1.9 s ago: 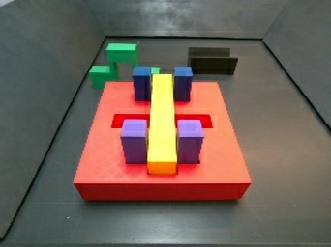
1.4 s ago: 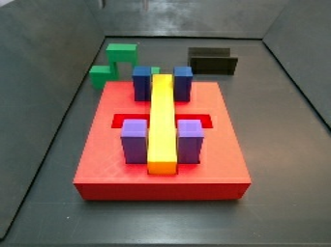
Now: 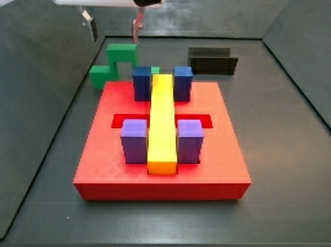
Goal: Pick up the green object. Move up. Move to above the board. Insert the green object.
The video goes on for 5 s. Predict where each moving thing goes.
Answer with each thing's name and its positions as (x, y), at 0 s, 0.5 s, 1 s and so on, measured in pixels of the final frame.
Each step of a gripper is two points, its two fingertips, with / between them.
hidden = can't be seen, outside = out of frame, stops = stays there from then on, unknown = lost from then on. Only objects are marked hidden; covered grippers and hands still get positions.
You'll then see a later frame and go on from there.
green arch-shaped block: (125, 67) (125, 67) (125, 67) (125, 67) (125, 67) (125, 67) (126, 65) (126, 64) (127, 63) (124, 51) (118, 19)
gripper: (134, 41)/(96, 39) (138, 43)/(101, 43) (143, 47)/(106, 47) (143, 57)/(107, 57) (142, 61)/(106, 60) (141, 60)/(106, 60) (132, 59)/(116, 59) (132, 58)/(116, 57) (134, 58)/(118, 58) (132, 56)/(115, 56) (128, 8)/(109, 9)

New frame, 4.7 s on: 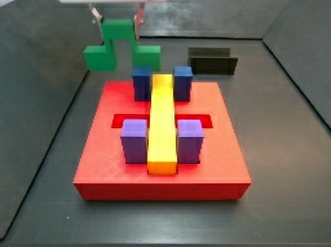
green arch-shaped block: (123, 46) (115, 1) hidden hidden hidden (154, 34) (156, 65) (162, 81) (161, 94) (161, 97) (161, 97)
gripper: (130, 39)/(112, 39) outside outside outside outside (170, 13)/(138, 11) (170, 60)/(143, 59) (177, 74)/(151, 73) (174, 84)/(149, 83) (174, 88)/(150, 87) (174, 88)/(150, 87)

